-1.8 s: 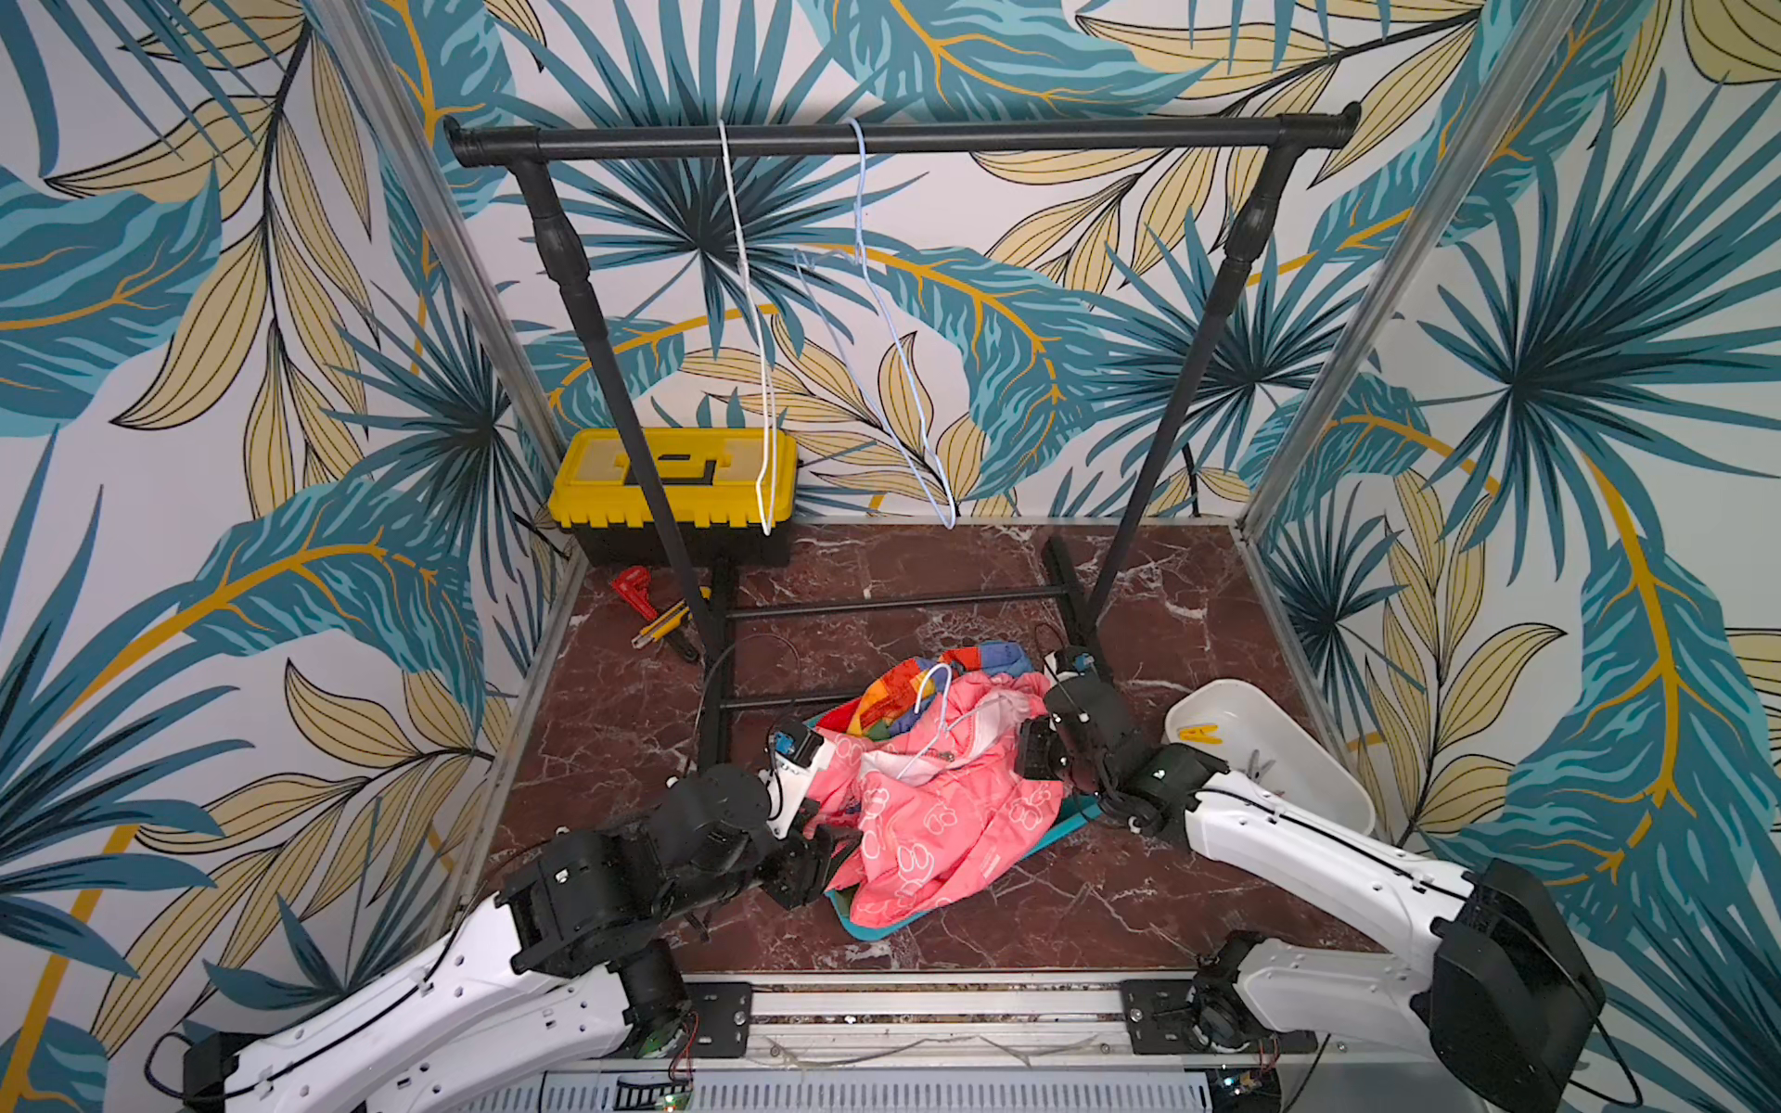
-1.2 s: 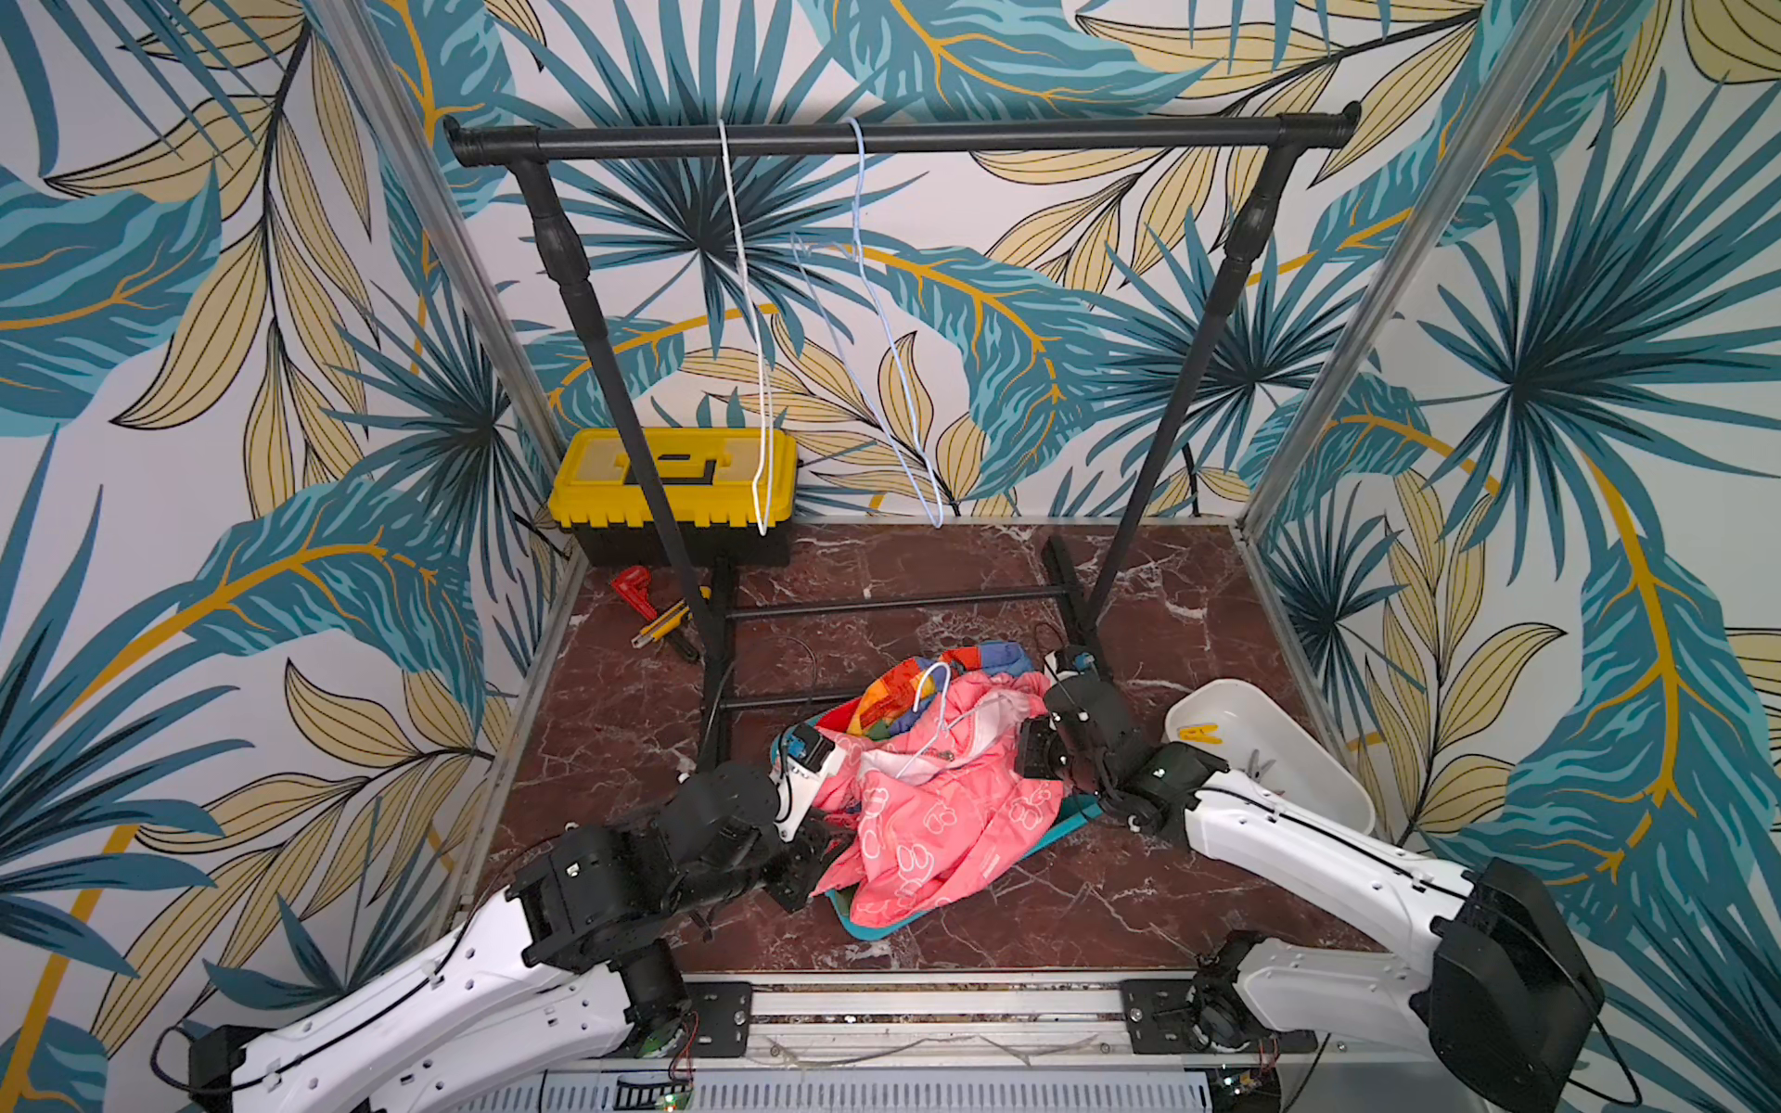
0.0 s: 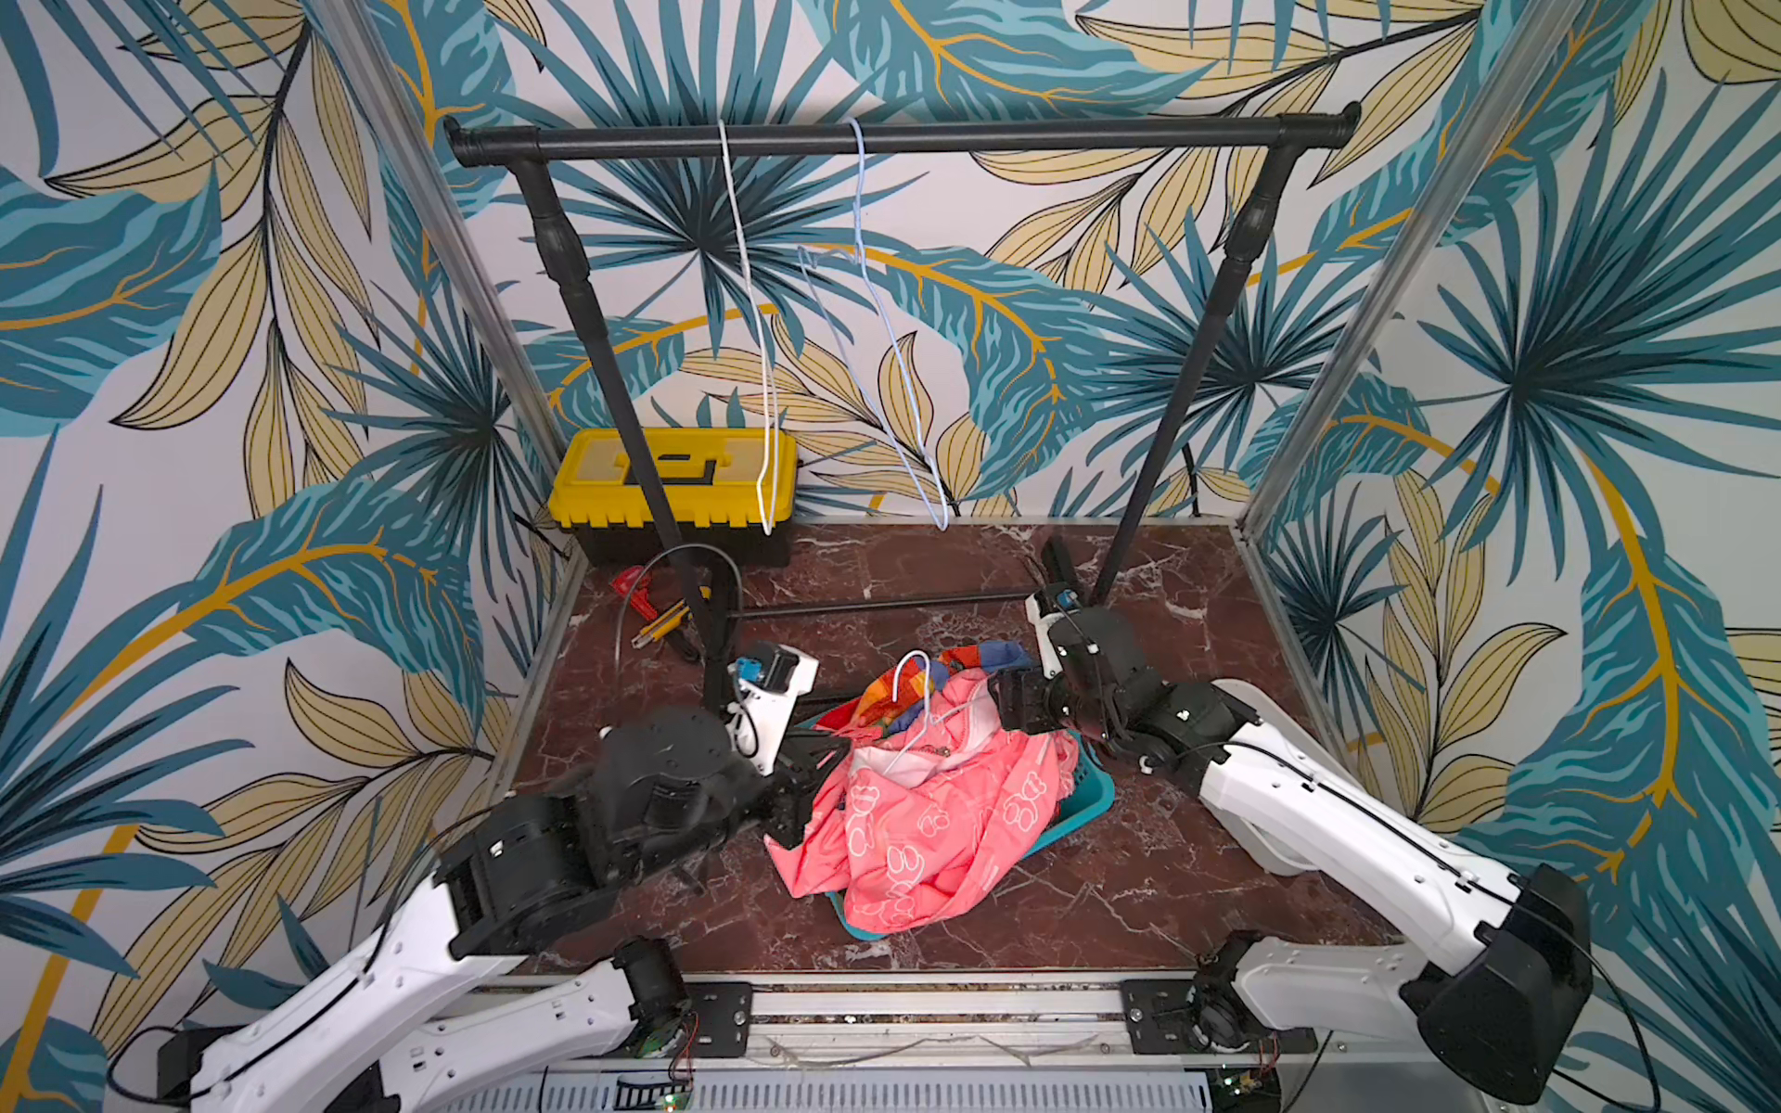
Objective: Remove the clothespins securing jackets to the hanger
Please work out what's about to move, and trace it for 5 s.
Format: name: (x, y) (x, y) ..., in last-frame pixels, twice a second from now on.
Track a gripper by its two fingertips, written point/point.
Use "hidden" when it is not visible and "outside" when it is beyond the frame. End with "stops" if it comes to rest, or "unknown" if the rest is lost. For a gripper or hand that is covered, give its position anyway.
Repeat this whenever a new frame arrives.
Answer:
red clothespin: hidden hidden (989, 679) (985, 684) (977, 687) (979, 690) (1036, 666) (1176, 744) (1231, 782) hidden hidden
robot's left gripper: (846, 740)/(854, 745) (955, 682)/(962, 685) (989, 676)/(993, 678) (990, 685)/(995, 687) (993, 688)/(997, 690) (991, 680)/(1002, 688) (909, 644)/(961, 680) (862, 704)/(916, 744) (856, 715)/(910, 755) (903, 720)/(947, 747) (923, 714)/(947, 726)
robot's right gripper: (991, 683)/(1047, 673) (1035, 692)/(1087, 671) (1008, 728)/(1053, 688) (1010, 698)/(1057, 655) (996, 695)/(1021, 668) (999, 693)/(1006, 685) (1040, 678)/(1048, 672) (1220, 687)/(1228, 692) (1232, 729)/(1268, 769) (1146, 663)/(1190, 686) (1089, 672)/(1144, 681)

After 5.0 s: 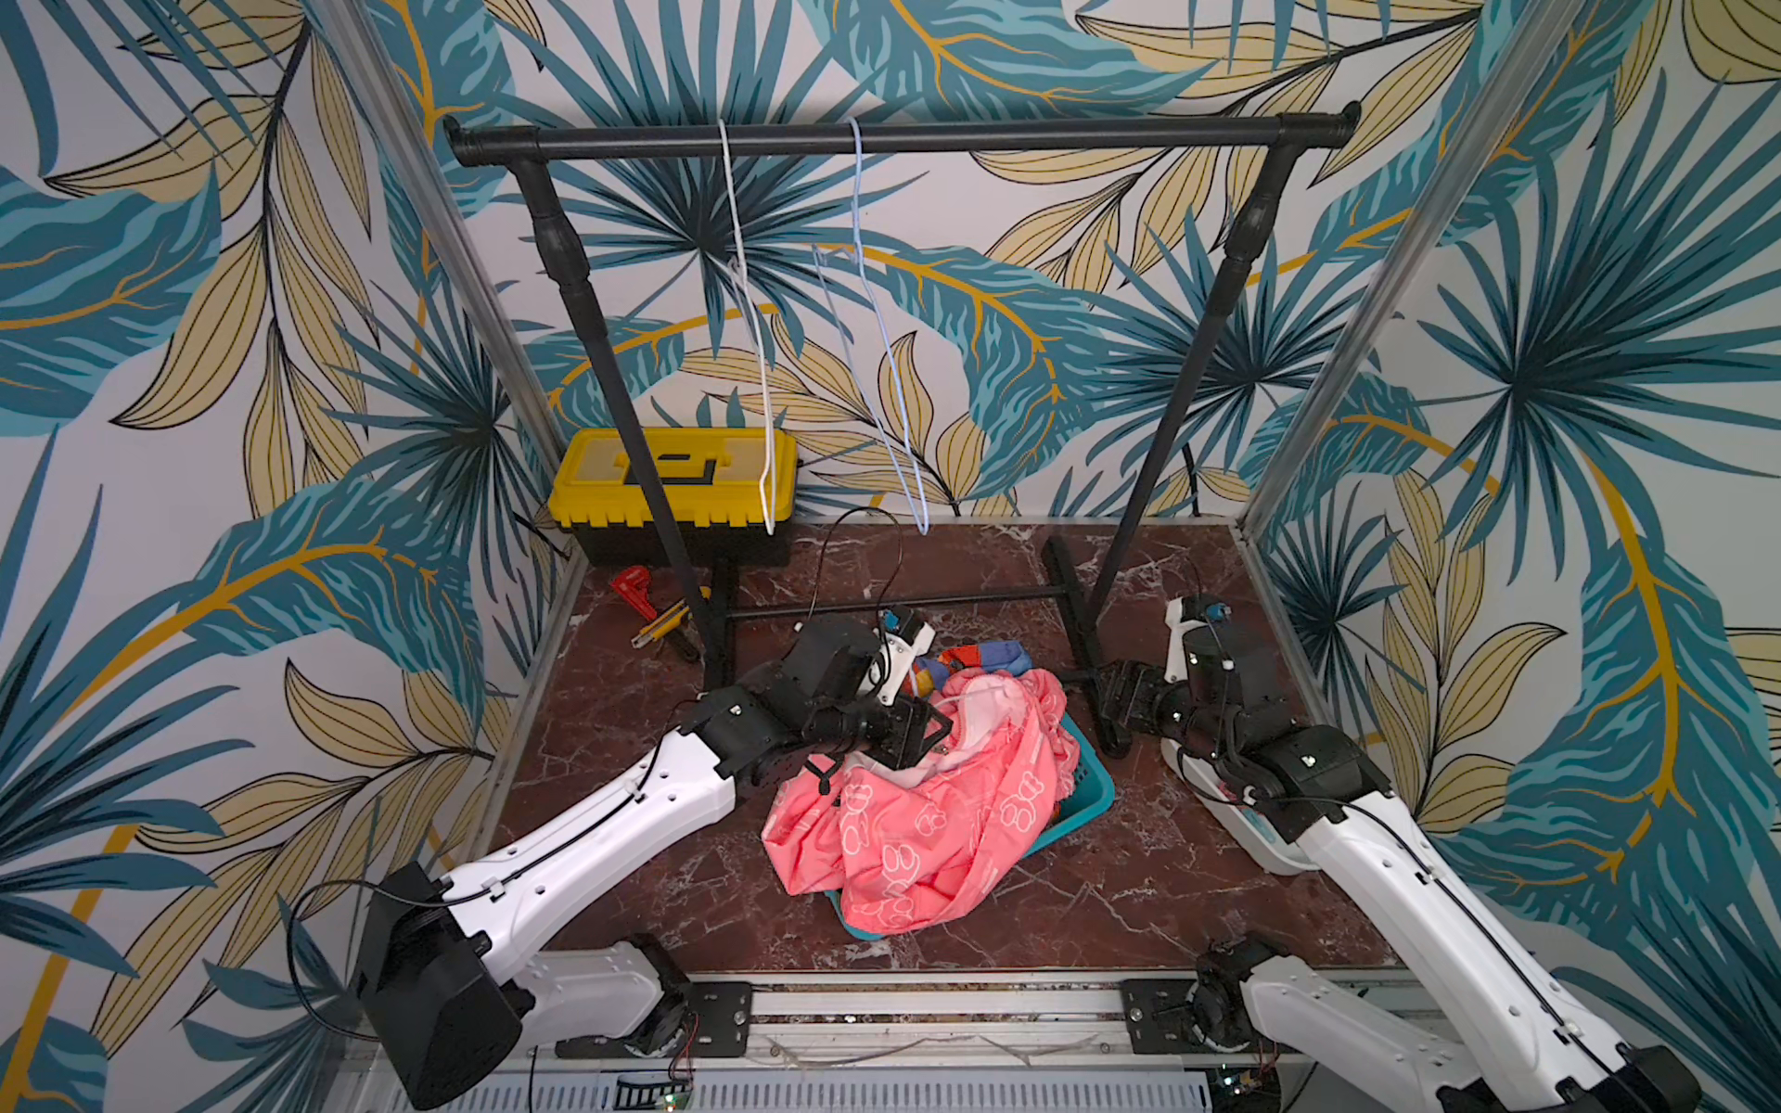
white wire hanger: (916, 718) (918, 721) (918, 723) (918, 723) (932, 685) (946, 644) (979, 558) (998, 516) (1000, 502) (1012, 491) (1060, 528)
light blue wire hanger: (871, 356) (868, 356) (871, 356) (868, 356) (869, 356) (871, 356) (895, 348) stops
robot's left gripper: (920, 713)/(950, 727) (935, 720)/(937, 721) (930, 727)/(932, 728) (909, 743)/(912, 745) (876, 727)/(878, 729) (905, 633)/(908, 635) (972, 516)/(975, 517) (982, 479)/(985, 480) (972, 491)/(976, 492) (944, 496)/(998, 504) (937, 557)/(1010, 588)
robot's right gripper: (1098, 671)/(1153, 684) (1021, 694)/(1077, 690) (1023, 694)/(1041, 692) (1037, 658)/(1038, 658) (1040, 667)/(1042, 667) (1028, 689)/(1032, 689) (1013, 697)/(1062, 695) (955, 693)/(1015, 669) (933, 652)/(958, 644) (978, 662)/(981, 661) (1028, 708)/(1031, 708)

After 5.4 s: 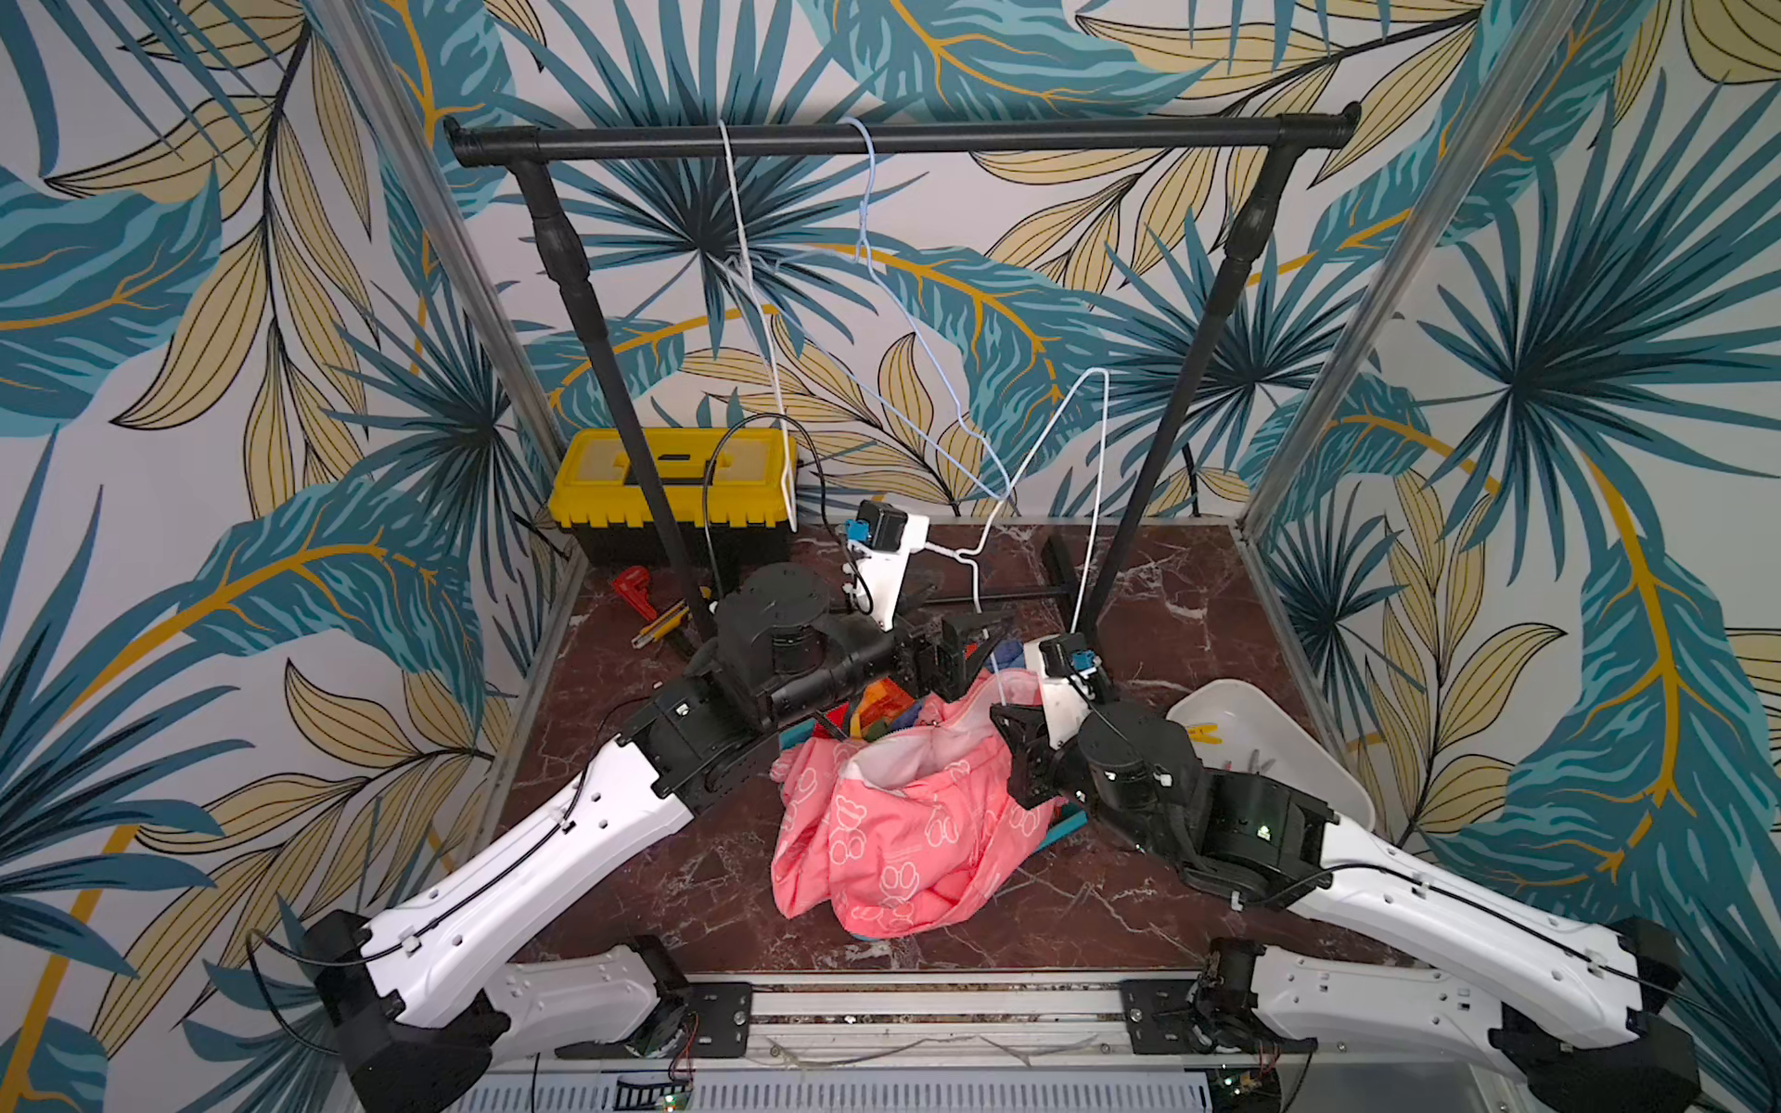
white wire hanger: (1035, 537) (1053, 544) (1070, 552) (1087, 559) (1103, 568) (1096, 570) (1075, 566) (1131, 558) (1271, 526) (1366, 410) (1362, 246)
robot's left gripper: (941, 574)/(1006, 613) (1010, 562)/(1065, 607) (1047, 560)/(1089, 624) (1013, 575)/(1024, 656) (1026, 600)/(1018, 674) (1006, 618)/(1021, 696) (974, 674)/(991, 761) (956, 719)/(969, 811) (893, 748)/(913, 850) stops
robot's right gripper: (996, 709)/(998, 708) (981, 707)/(983, 706) (969, 694)/(971, 693) (939, 720)/(940, 720) (965, 735)/(966, 734) (973, 732)/(974, 731) (988, 735)/(989, 733) (1013, 701)/(1015, 700) (1114, 662)/(1116, 662) (1105, 481)/(1108, 481) (1111, 305)/(1115, 306)

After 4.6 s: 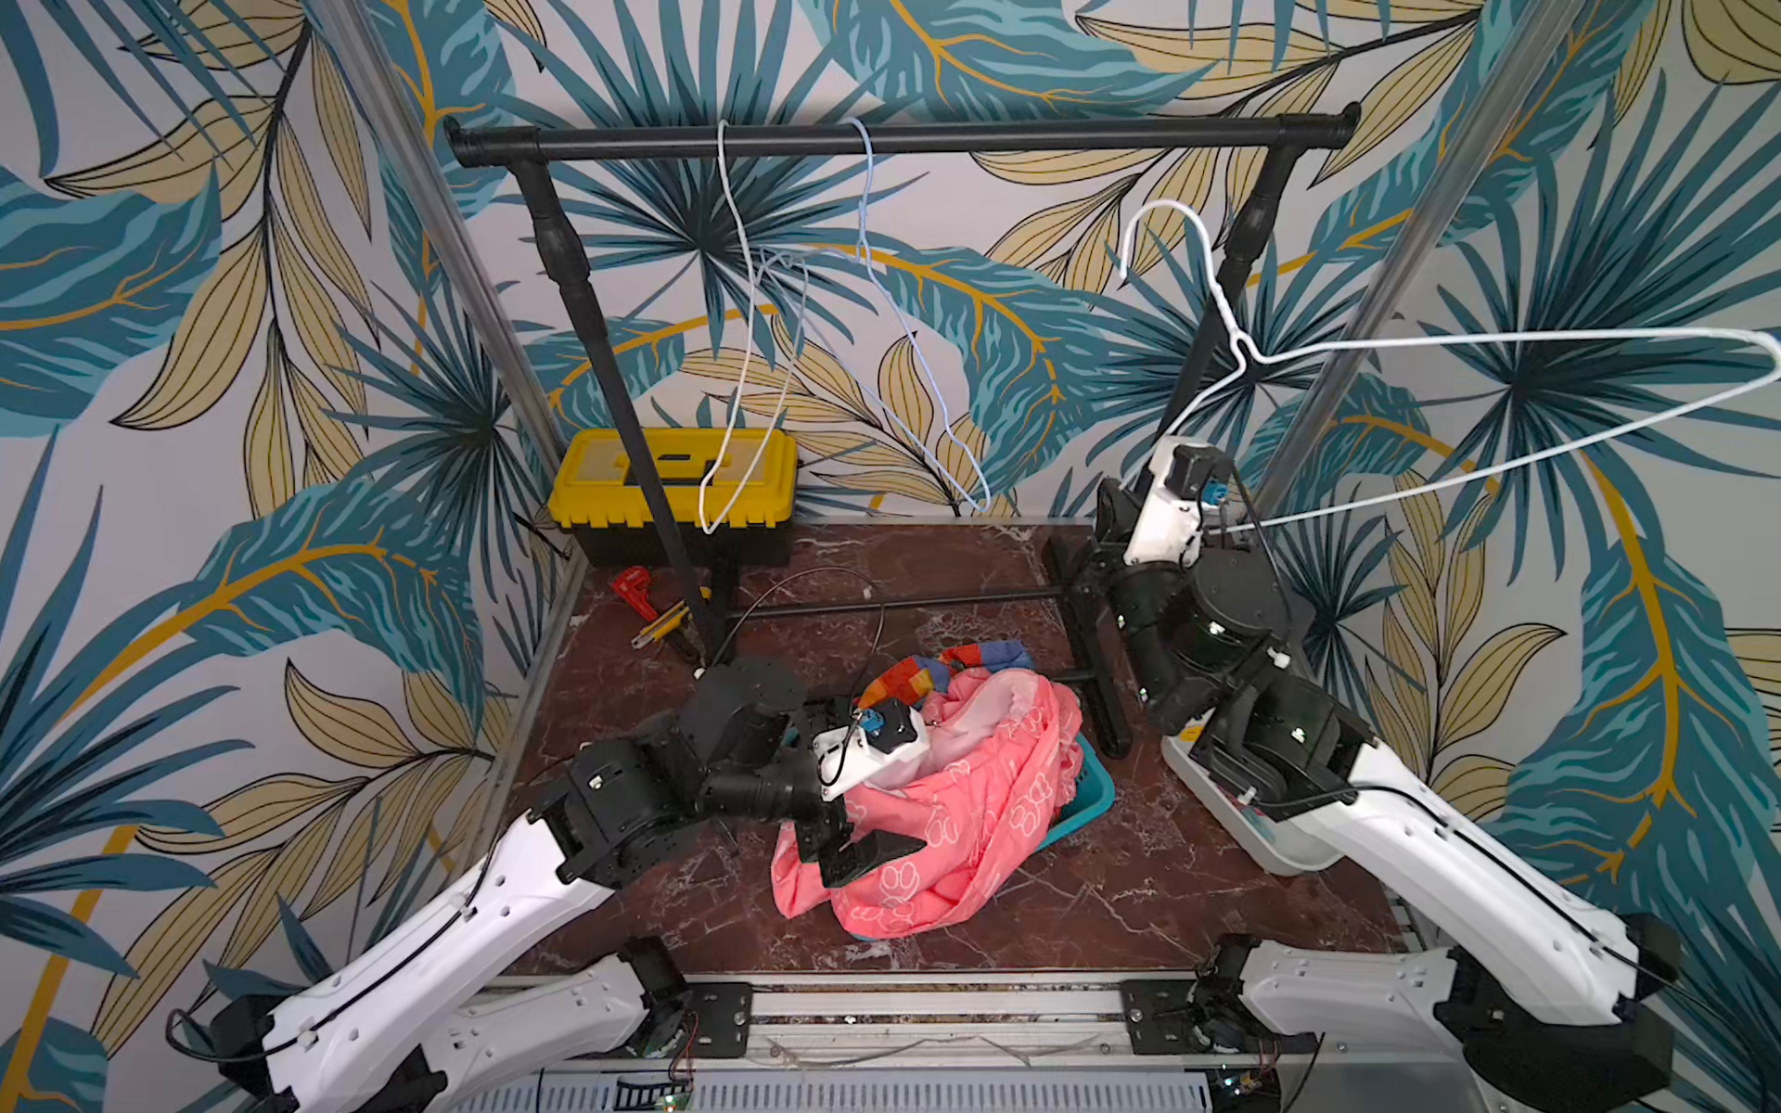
pink jacket: (927, 804) (927, 804) (927, 804) (927, 804) (927, 804) (929, 804) (931, 804) (928, 805) (911, 816) (882, 823) (885, 808)
white wire hanger: (1383, 390) (1353, 224) (1258, 263) (1178, 304) (1194, 334) (1185, 339) (1181, 344) (1181, 345) (1158, 340) (1166, 345) (1173, 345)
teal plastic basket: (943, 793) (943, 793) (943, 793) (943, 793) (943, 793) (943, 793) (943, 793) (943, 793) (939, 793) (907, 796) (902, 785)
robot's left gripper: (897, 748)/(922, 845) (900, 757)/(924, 854) (900, 760)/(923, 857) (889, 741)/(924, 831) (816, 713)/(883, 771) (826, 766)/(856, 777) (892, 768)/(896, 769) (901, 774)/(905, 775) (894, 777)/(897, 779) (866, 767)/(870, 768) (862, 689)/(883, 694)
robot's right gripper: (1105, 481)/(1108, 481) (1111, 304)/(1115, 306) (1064, 344)/(1067, 344) (1035, 365)/(1095, 381) (1013, 457)/(1085, 460) (1024, 640)/(1091, 638) (1011, 682)/(1069, 685) (963, 748)/(1014, 751) (940, 763)/(990, 776) (901, 800)/(955, 809) (932, 777)/(993, 779)

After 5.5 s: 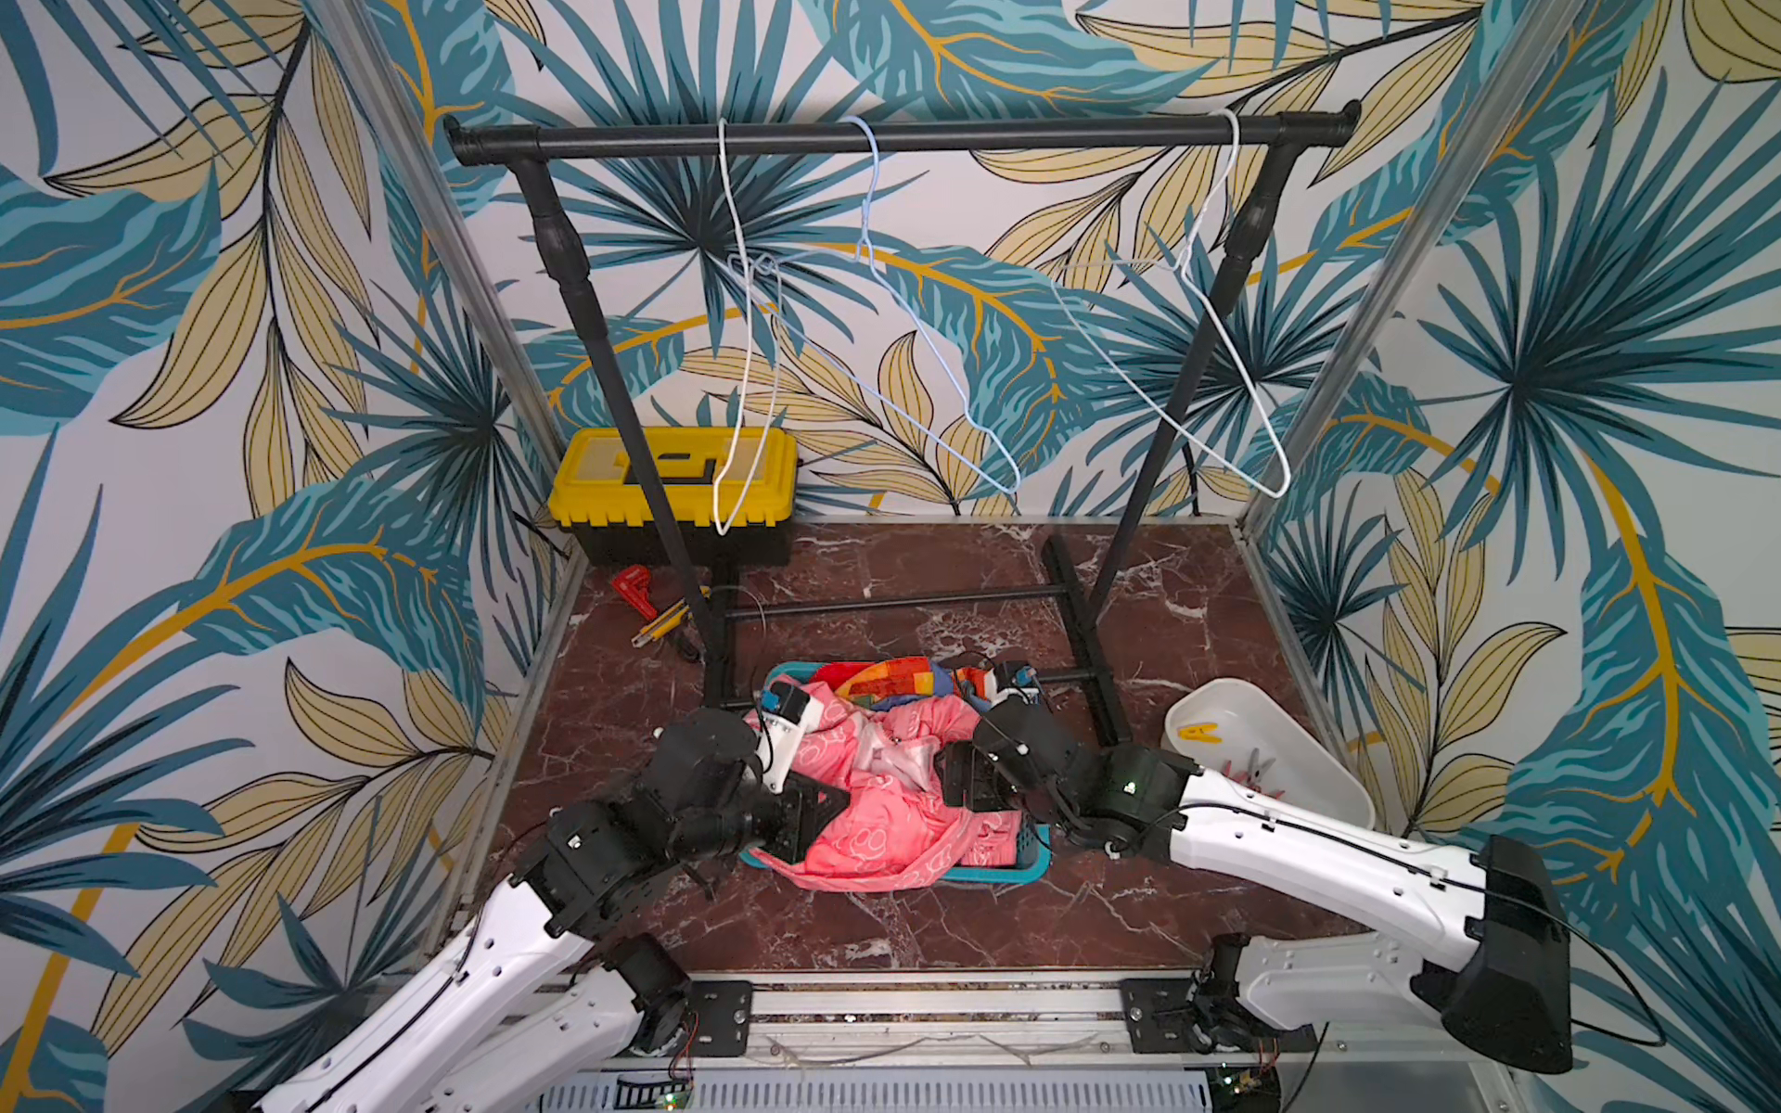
pink jacket: (888, 793) (882, 793) (898, 780) stops
robot's left gripper: (843, 801)/(851, 804) (883, 824)/(885, 824) (900, 790)/(902, 790) (916, 785)/(918, 785) (917, 783)/(919, 783) (908, 781)/(948, 790) (851, 705)/(919, 719) (660, 652)/(751, 648) (583, 689)/(658, 655) (590, 703)/(660, 672) (638, 680)/(710, 667)
robot's right gripper: (937, 761)/(1001, 757) (934, 745)/(999, 739) (978, 706)/(1043, 708) (976, 671)/(1008, 675) (954, 707)/(980, 711) (947, 704)/(990, 714) (987, 640)/(1058, 650) (1145, 638)/(1231, 660) (1244, 668)/(1321, 715) (1220, 684)/(1292, 723) (1170, 657)/(1241, 681)

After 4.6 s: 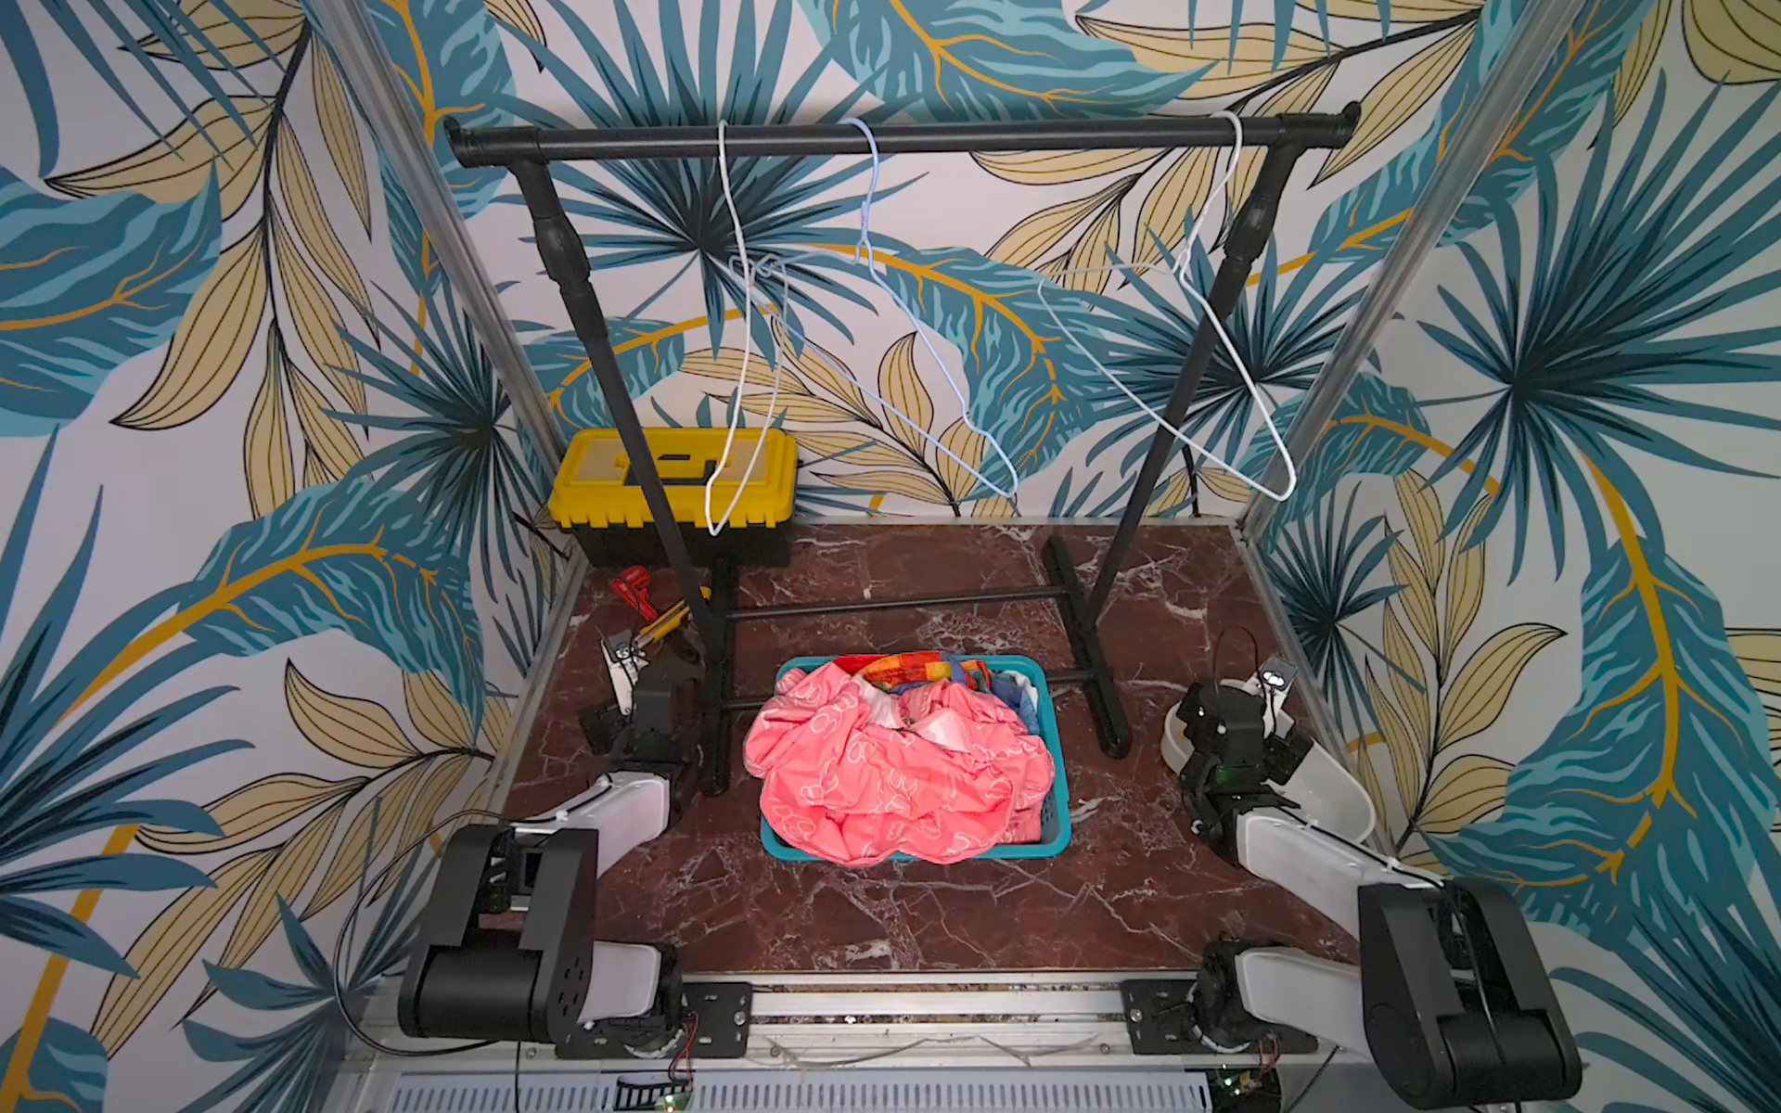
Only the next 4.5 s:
white wire hanger: (1180, 348) (1194, 329) (1180, 344) (1183, 345) (1185, 345) (1163, 345) (1182, 345) (1154, 340) (1168, 339) (1141, 323)
robot's left gripper: (590, 703)/(660, 672) (638, 680)/(710, 667) stops
robot's right gripper: (1220, 684)/(1292, 723) (1170, 657)/(1241, 681) (1152, 661)/(1222, 678) stops

